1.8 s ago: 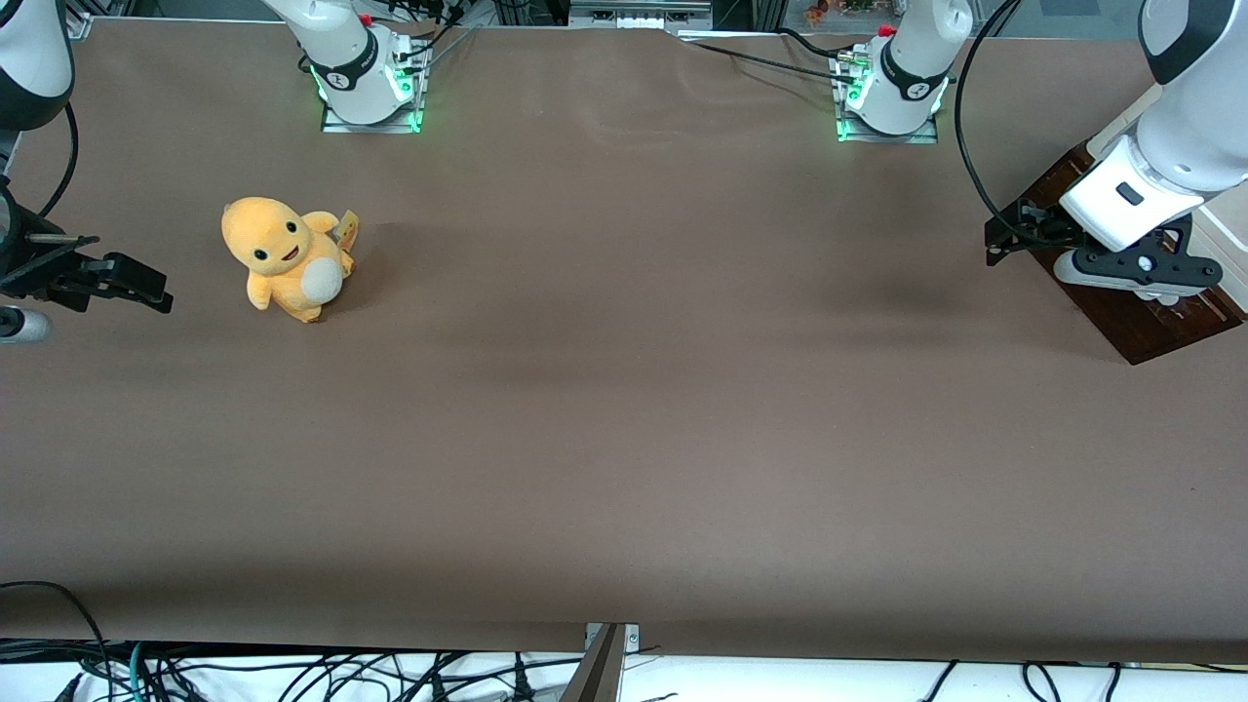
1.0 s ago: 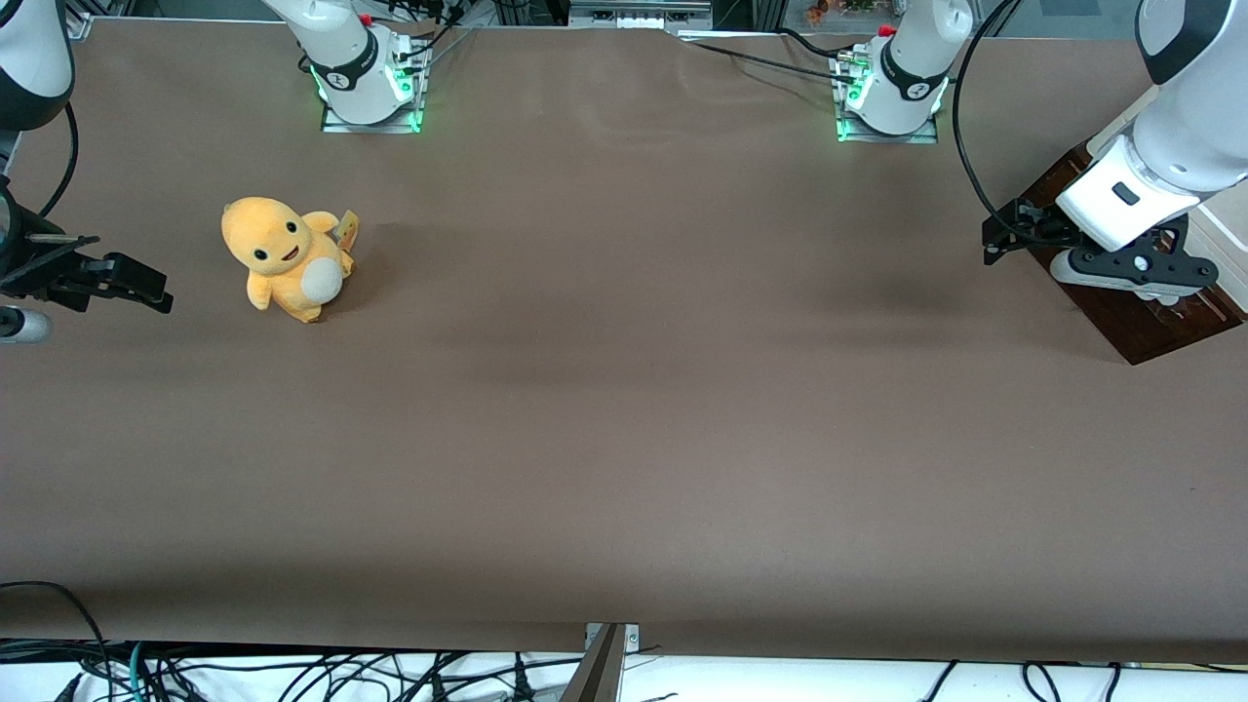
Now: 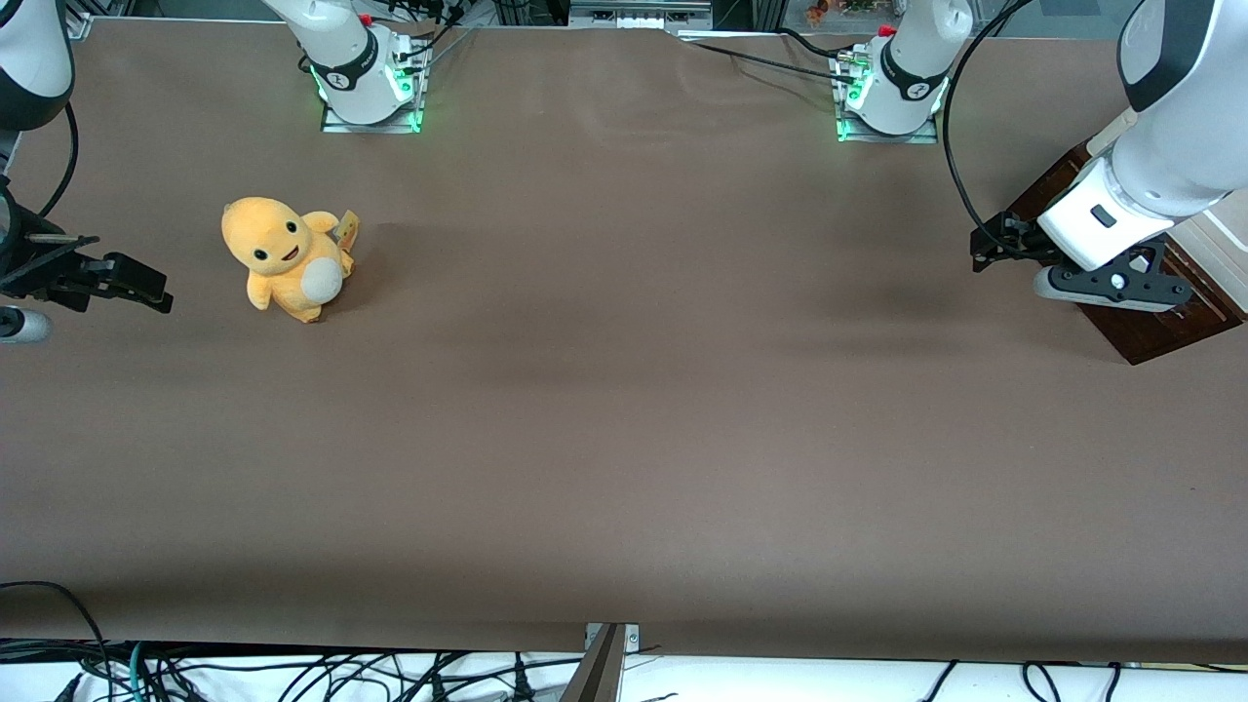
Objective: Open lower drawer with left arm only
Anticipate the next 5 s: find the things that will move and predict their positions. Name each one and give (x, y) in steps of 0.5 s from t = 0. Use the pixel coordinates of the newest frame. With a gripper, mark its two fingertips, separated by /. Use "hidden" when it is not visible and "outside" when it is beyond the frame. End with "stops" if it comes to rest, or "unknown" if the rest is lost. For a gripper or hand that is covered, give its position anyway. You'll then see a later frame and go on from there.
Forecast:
gripper: (977, 265)/(1051, 274) (986, 261)/(1063, 258) (1002, 249)/(1080, 226) (1009, 262)/(1062, 239) (1041, 263)/(1080, 240) (1072, 256)/(1105, 235) (1090, 253)/(1117, 235) (1107, 249)/(1121, 239) (1113, 246)/(1120, 241) (1108, 249)/(1115, 244) (1089, 259)/(1096, 254)

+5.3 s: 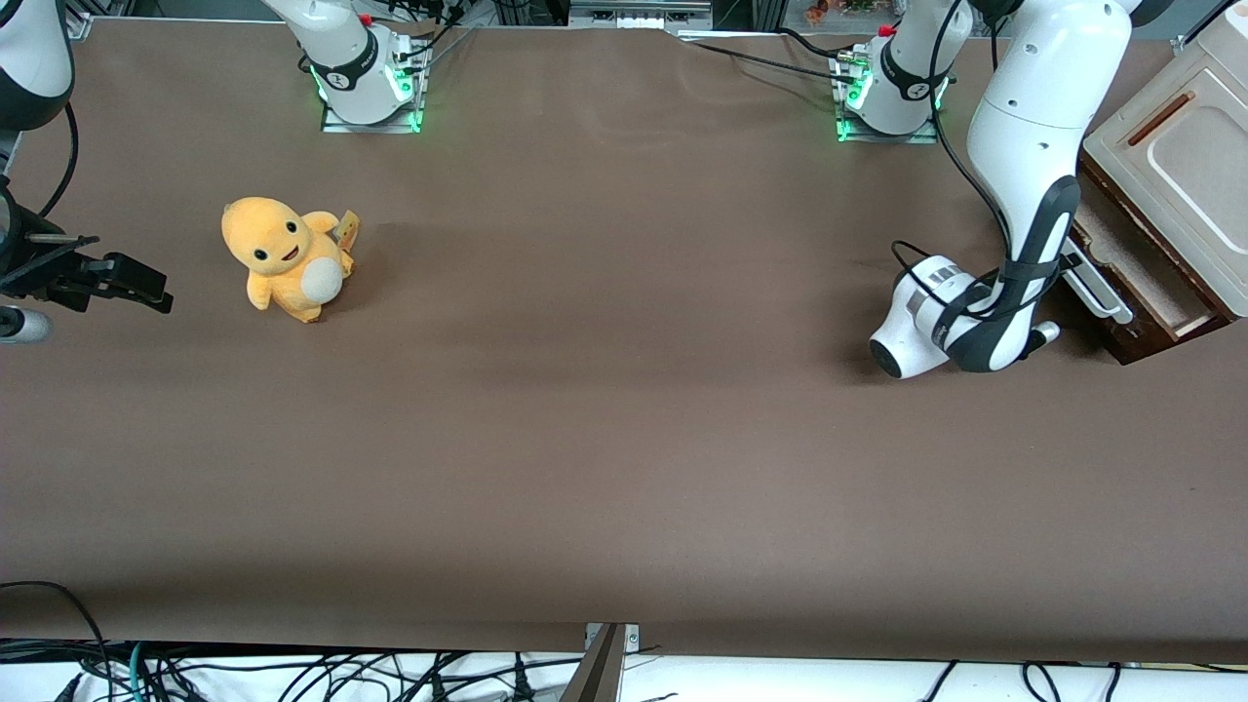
gripper: (1070, 261)/(1077, 256) (1062, 265)/(1069, 260) (1060, 268)/(1067, 263) (1053, 268)/(1060, 263) (1051, 270)/(1058, 264) (1032, 280)/(1064, 257) (1001, 289)/(1042, 262) (966, 302)/(1021, 278) (992, 296)/(1066, 278) (1011, 271)/(1088, 263) (1011, 302)/(1085, 306)

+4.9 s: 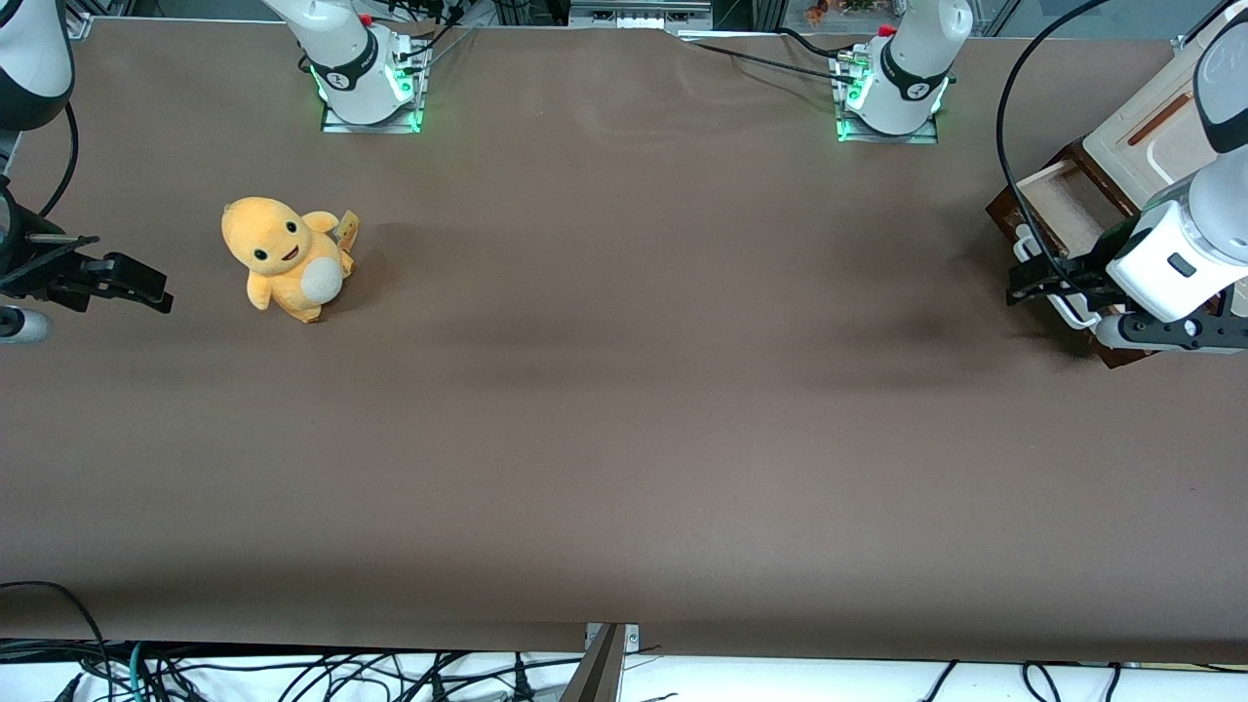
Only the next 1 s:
gripper: (1011, 298)/(1086, 302) (994, 279)/(1070, 285) (995, 268)/(1069, 273)

